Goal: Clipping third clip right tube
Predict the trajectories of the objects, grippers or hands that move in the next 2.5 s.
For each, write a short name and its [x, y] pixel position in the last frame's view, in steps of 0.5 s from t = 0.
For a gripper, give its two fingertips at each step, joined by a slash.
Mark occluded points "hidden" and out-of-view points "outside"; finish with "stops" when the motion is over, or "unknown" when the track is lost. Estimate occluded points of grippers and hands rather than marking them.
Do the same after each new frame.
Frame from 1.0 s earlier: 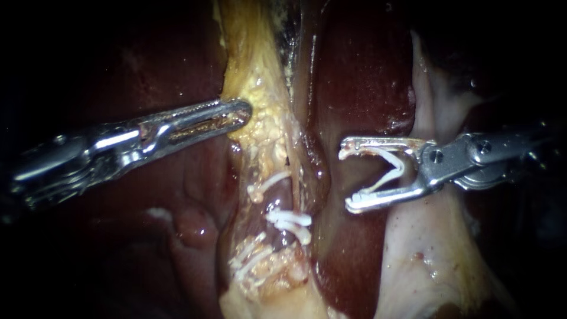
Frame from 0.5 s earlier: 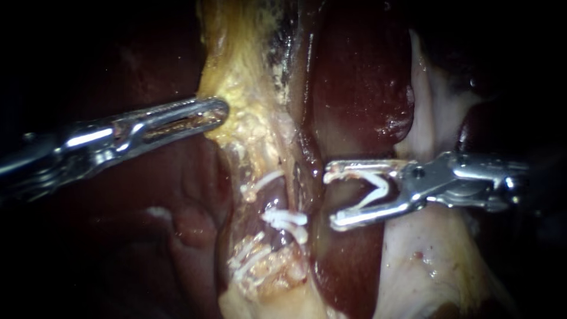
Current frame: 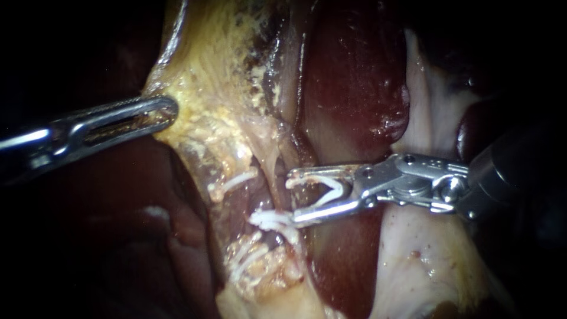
white surgical clip: [321, 191] [307, 192] [294, 193] [284, 192] [277, 190] [270, 188]
right gripper: [287, 177]/[293, 219] [276, 177]/[280, 217] [265, 177]/[267, 216] [256, 179]/[256, 212] [249, 181]/[248, 206] [242, 184]/[240, 200]

